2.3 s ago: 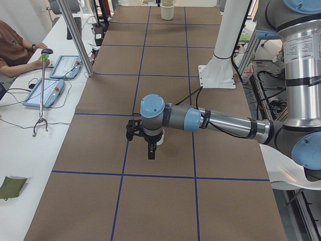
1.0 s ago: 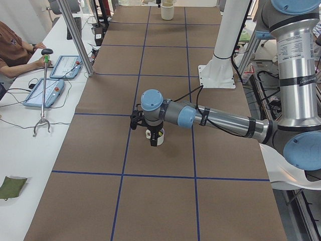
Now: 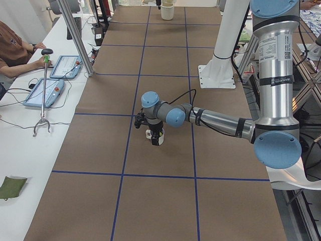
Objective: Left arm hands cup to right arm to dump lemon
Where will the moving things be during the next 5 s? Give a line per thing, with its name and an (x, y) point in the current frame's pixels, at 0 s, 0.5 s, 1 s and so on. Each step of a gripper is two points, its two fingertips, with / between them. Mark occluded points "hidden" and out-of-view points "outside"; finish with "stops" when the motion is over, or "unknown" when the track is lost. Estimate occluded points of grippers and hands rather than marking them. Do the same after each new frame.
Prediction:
white mug: (156, 137) (156, 137) (156, 130) (153, 120) (148, 104) (145, 93) (143, 82) (140, 71) (138, 60) (142, 54) (148, 48)
yellow lemon: (159, 135) (159, 135) (158, 129) (155, 119) (150, 104) hidden hidden hidden hidden hidden hidden
robot's left gripper: (157, 145)/(160, 132) (156, 145)/(159, 134) (157, 138)/(157, 137) (155, 123)/(155, 123) (150, 105)/(150, 104) (147, 91)/(147, 90) (146, 79)/(145, 79) (144, 71)/(143, 70) (141, 57)/(141, 57) (146, 50)/(145, 50) (152, 45)/(152, 44)
robot's right gripper: (160, 10)/(158, 7) (160, 11)/(158, 7) (160, 11)/(158, 8) (160, 11)/(158, 9) (157, 16)/(153, 13) (154, 26)/(150, 22) (153, 36)/(149, 33) (156, 47)/(151, 42) (164, 54)/(159, 48) (166, 54)/(162, 47) (163, 53)/(160, 47)

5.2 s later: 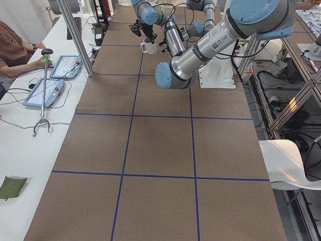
white mug: (150, 46) (151, 46) (152, 45) (153, 45) (153, 45) (153, 45) (153, 41) (154, 37) (154, 34) hidden hidden
robot's left gripper: (153, 44)/(153, 44) (155, 44)/(155, 44) (156, 43)/(156, 43) (157, 43)/(156, 43) (157, 43)/(157, 43) (157, 43)/(157, 42) (156, 40)/(151, 36) (150, 37)/(142, 30) (146, 41)/(138, 34) (145, 43)/(137, 36) (144, 45)/(137, 38)
robot's right gripper: (162, 53)/(160, 46) (159, 51)/(157, 45) (158, 53)/(156, 46) (157, 53)/(155, 46) (156, 52)/(154, 45) (155, 52)/(154, 46) (155, 52)/(153, 46) (155, 48)/(154, 43) (155, 36)/(154, 33) (158, 23)/(157, 21) (159, 16)/(159, 15)

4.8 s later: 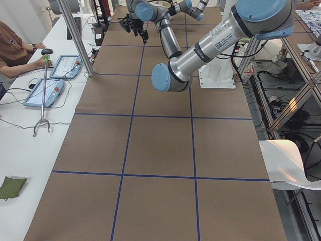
robot's left gripper: (145, 44)/(137, 37) (144, 46)/(136, 39) (145, 47)/(138, 40) (146, 47)/(138, 40) (145, 46)/(138, 39) (143, 44)/(135, 37) (140, 40)/(132, 32) (139, 37)/(132, 28) (139, 35)/(131, 27) (138, 36)/(131, 28) (137, 38)/(131, 29)
robot's right gripper: (158, 19)/(158, 18) (162, 10)/(163, 11) (164, 5)/(166, 9) (165, 2)/(168, 8) outside/(167, 6) outside/(165, 4) outside/(166, 3) outside/(166, 1) outside/(166, 1) outside/(163, 2) outside/(157, 4)

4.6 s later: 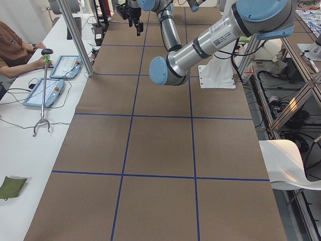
robot's left gripper: (138, 36)/(131, 28) (136, 39)/(130, 30) (134, 44)/(128, 35) (131, 46)/(125, 37) (129, 46)/(124, 37) (134, 43)/(128, 36) (145, 44)/(140, 37) (148, 47)/(144, 40) (148, 48)/(145, 42) stops
robot's right gripper: outside/(162, 3) outside/(155, 4) (139, 1)/(144, 9) (134, 18)/(138, 22) (140, 40)/(143, 38) (145, 54)/(146, 49) (146, 58)/(147, 51) (146, 57)/(147, 50) stops

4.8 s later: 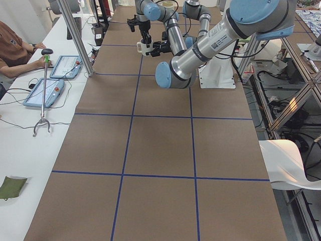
white mug: (146, 48) (145, 47) (145, 47) (144, 46) (143, 44) (142, 42) (144, 53) (147, 76) (150, 100) (154, 123) (156, 133)
robot's left gripper: (148, 48)/(145, 44) (149, 48)/(147, 44) (150, 48)/(148, 45) (149, 47)/(148, 45) (149, 46)/(149, 45) (147, 42)/(147, 42) (146, 47)/(146, 47) (153, 72)/(153, 72) (151, 101)/(151, 101) (155, 127)/(155, 126) (156, 138)/(157, 138)
robot's right gripper: (146, 55)/(147, 49) (146, 55)/(147, 49) (145, 54)/(146, 48) (145, 54)/(146, 48) (145, 54)/(147, 48) (150, 59)/(151, 51) (148, 58)/(149, 50) (140, 46)/(140, 40) (138, 31)/(138, 25) (145, 17)/(143, 12) (149, 10)/(146, 5)

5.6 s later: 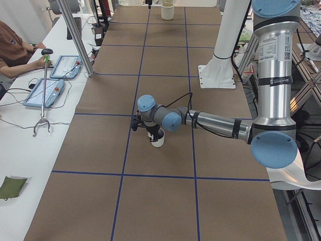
robot's left gripper: (156, 140)/(157, 138) (151, 139)/(153, 127) (140, 149)/(145, 134) (140, 169)/(143, 151) (133, 160)/(135, 142) (131, 157)/(133, 139) (136, 161)/(138, 144) (137, 163)/(139, 145) (137, 161)/(139, 143) stops
robot's right gripper: (150, 10)/(147, 5) (150, 8)/(147, 4) (154, 5)/(152, 0) (158, 5)/outside (157, 6)/(156, 1) (157, 7)/(157, 2) (159, 7)/(159, 4) (157, 8)/(156, 4) stops

